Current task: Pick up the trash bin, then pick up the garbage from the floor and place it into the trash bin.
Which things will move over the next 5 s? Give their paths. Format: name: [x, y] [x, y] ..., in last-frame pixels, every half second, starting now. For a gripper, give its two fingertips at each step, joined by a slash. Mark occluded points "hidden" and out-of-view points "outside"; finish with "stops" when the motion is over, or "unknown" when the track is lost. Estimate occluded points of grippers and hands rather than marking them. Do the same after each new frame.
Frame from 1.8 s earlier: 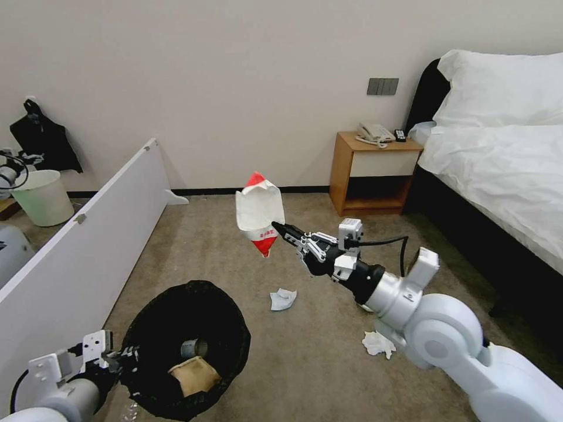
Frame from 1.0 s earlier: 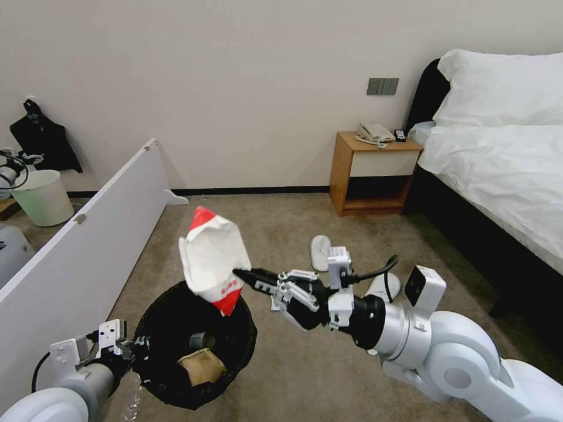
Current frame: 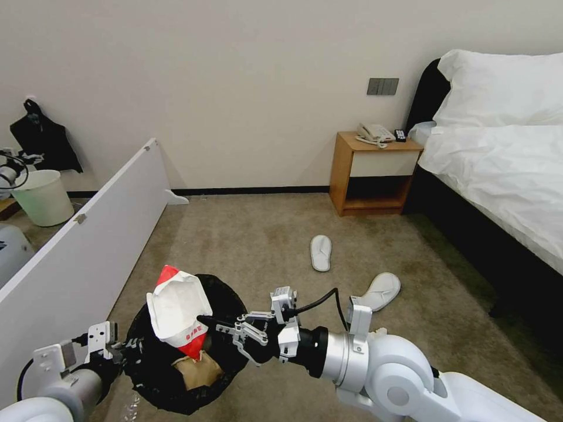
black-lined trash bin: [186, 344] [188, 343] [189, 341] [190, 340] [190, 341] [191, 342] [189, 346] [185, 348] [181, 352] [175, 358] [168, 358]
red and white paper bag: [179, 311] [184, 319] [189, 326] [194, 333] [193, 331] [177, 352] [172, 363] [168, 366] [164, 372] [159, 380] [153, 380]
robot's left gripper: [143, 336]/[144, 336] [142, 334]/[144, 334] [142, 333]/[143, 333] [143, 333]/[144, 333] [144, 333]/[145, 333] [144, 333]/[145, 333] [144, 335]/[145, 335] [139, 341]/[140, 340] [132, 349]/[133, 349] [126, 358]/[127, 357] [116, 360]/[117, 360]
robot's right gripper: [204, 321]/[204, 321] [208, 333]/[208, 333] [212, 345]/[212, 345] [214, 341]/[214, 341] [213, 337]/[213, 337] [217, 334]/[201, 347] [225, 310]/[198, 334] [319, 233]/[288, 239] [427, 246]/[387, 250] [459, 349]/[413, 350] [453, 379]/[408, 382]

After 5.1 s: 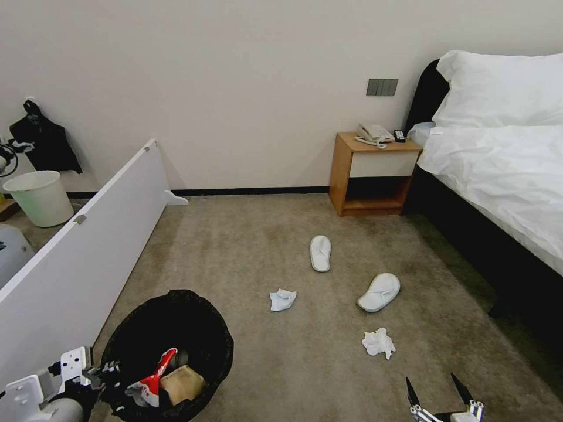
crumpled white tissue: [378, 343] [378, 343] [379, 346] [382, 354] [385, 367] [390, 384] [397, 402] stops
pale blue tissue: [282, 300] [282, 300] [282, 302] [282, 309] [282, 318] [281, 331] [283, 344] stops
robot's right gripper: [453, 379]/[408, 383] [448, 379]/[404, 383] [448, 378]/[404, 383] [448, 377]/[404, 382] [447, 377]/[403, 383] [446, 377]/[402, 382] [445, 377]/[401, 381] [448, 398]/[405, 396] [450, 419]/[410, 414] [436, 413]/[399, 408] [419, 409]/[386, 408]

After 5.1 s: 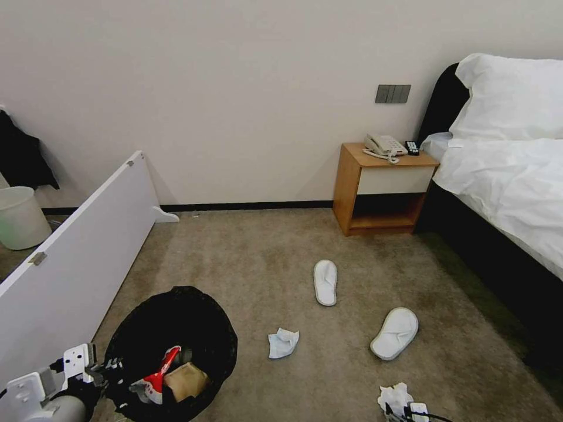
crumpled white tissue: [397, 402] [398, 400] [399, 392] [383, 347] [324, 283] [235, 259] [165, 282] [151, 317] [166, 329] [173, 347] [182, 353]
robot's left gripper: [121, 355]/[123, 355] [122, 355]/[123, 355] [123, 355]/[124, 355] [127, 355]/[128, 355] [127, 358]/[128, 357] [130, 358]/[131, 358] [131, 357]/[132, 357] [126, 349]/[127, 349] stops
robot's right gripper: [417, 409]/[387, 407] [410, 406]/[398, 405] [403, 399]/[403, 399] [394, 358]/[394, 358] [336, 294]/[336, 294] [240, 258]/[240, 258] [172, 291]/[172, 292] [158, 324]/[157, 325] [180, 324]/[180, 324] [191, 313]/[174, 334] [197, 305]/[168, 341]

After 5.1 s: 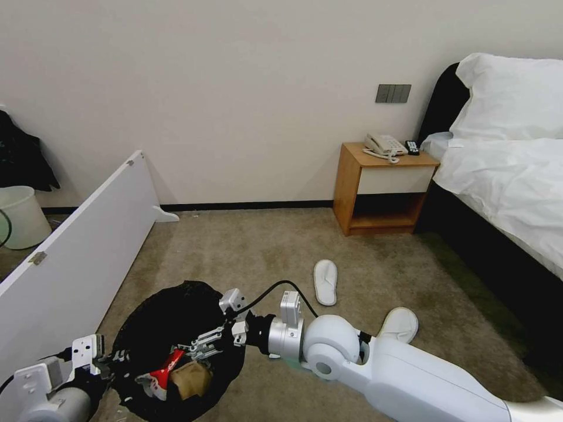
black-lined trash bin: [178, 352] [173, 347] [156, 340] [151, 341] [152, 344] stops
red and white paper bag: [160, 375] [156, 369] [141, 362] [137, 363] [137, 366] stops
crumpled white tissue: [184, 353] [181, 348] [166, 343] stops
pale blue tissue: [283, 344] [283, 344] [283, 344] [283, 344] [283, 344] [283, 350] [283, 357] [283, 368] [284, 382] [285, 394] [285, 398]
robot's left gripper: [129, 346]/[130, 346] [124, 339]/[125, 339] [111, 334]/[112, 334] [95, 339]/[96, 339] [101, 343]/[102, 342] stops
robot's right gripper: [197, 304]/[169, 341] [246, 237]/[214, 256] [372, 250]/[338, 254] [449, 344]/[405, 345] [443, 363]/[399, 368] [440, 366]/[397, 370] [439, 366]/[396, 370] [438, 367]/[395, 371] [437, 366]/[394, 371] [436, 366]/[394, 371] [409, 361]/[371, 366]

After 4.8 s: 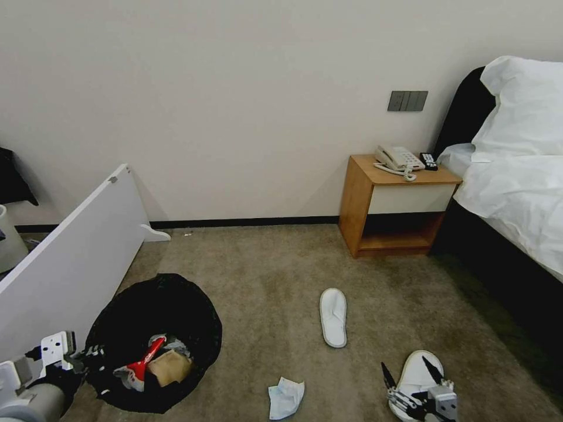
black-lined trash bin: [154, 343] [155, 346] [158, 348] [161, 349] [160, 349] [161, 348] [161, 348] [161, 347] [162, 347] [163, 348] [175, 351]
red and white paper bag: [139, 366] [140, 369] [143, 371] [145, 371] [145, 371] [146, 370] [146, 370] [146, 369] [146, 369] [148, 370] [160, 372]
crumpled white tissue: [165, 345] [166, 348] [168, 349] [170, 350] [170, 350] [171, 349] [171, 349] [171, 347] [172, 348] [173, 349] [185, 352]
pale blue tissue: [285, 398] [285, 398] [285, 398] [285, 398] [285, 398] [285, 398] [285, 398] [286, 396] [286, 391] [290, 384] [306, 326]
robot's left gripper: [103, 342]/[104, 342] [100, 348]/[101, 348] [107, 346]/[108, 345] [109, 346]/[110, 345] [109, 345]/[110, 344] [110, 344]/[111, 344] [109, 344]/[110, 344] [110, 343]/[111, 342] [110, 343]/[111, 342] [111, 343]/[113, 343] [126, 341]/[127, 340]
robot's right gripper: [424, 362]/[384, 368] [358, 346]/[327, 357] [327, 349]/[300, 364] [306, 374]/[280, 393] [290, 384]/[264, 405] [302, 390]/[276, 411] [298, 392]/[273, 413] [302, 388]/[279, 405] [296, 390]/[287, 396] [294, 386]/[294, 386] [311, 329]/[311, 329]

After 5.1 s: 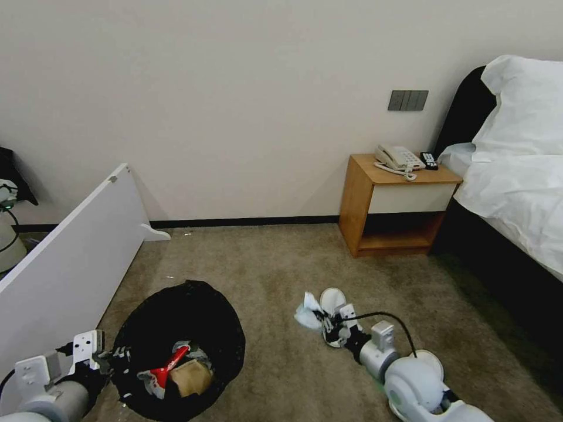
black-lined trash bin: [178, 352] [187, 351] [191, 351] [189, 351] [187, 350] [192, 351] [197, 351] [198, 352] [195, 351] [191, 350] [187, 351]
red and white paper bag: [163, 373] [171, 371] [174, 369] [172, 369] [171, 368] [174, 371] [179, 373] [179, 374] [177, 373] [174, 373] [170, 375]
pale blue tissue: [310, 312] [293, 261] [228, 230] [187, 274] [185, 312] [191, 328] [189, 329] [193, 337] [195, 343] [194, 344] [191, 346]
robot's left gripper: [129, 343]/[130, 343] [142, 338]/[143, 338] [146, 335]/[148, 335] [145, 335]/[146, 335] [143, 335]/[144, 335] [146, 336]/[148, 336] [153, 338]/[154, 338] [154, 339]/[155, 338] [150, 338]/[151, 337] [146, 338]/[147, 338] [139, 342]/[140, 341]
robot's right gripper: [313, 318]/[313, 318] [300, 258]/[300, 258] [239, 228]/[239, 228] [192, 270]/[192, 270] [188, 308]/[188, 308] [192, 325]/[191, 326] [201, 323]/[192, 332] [212, 313]/[187, 337] [218, 300]/[188, 328] [261, 256]/[232, 276] [340, 254]/[307, 262]

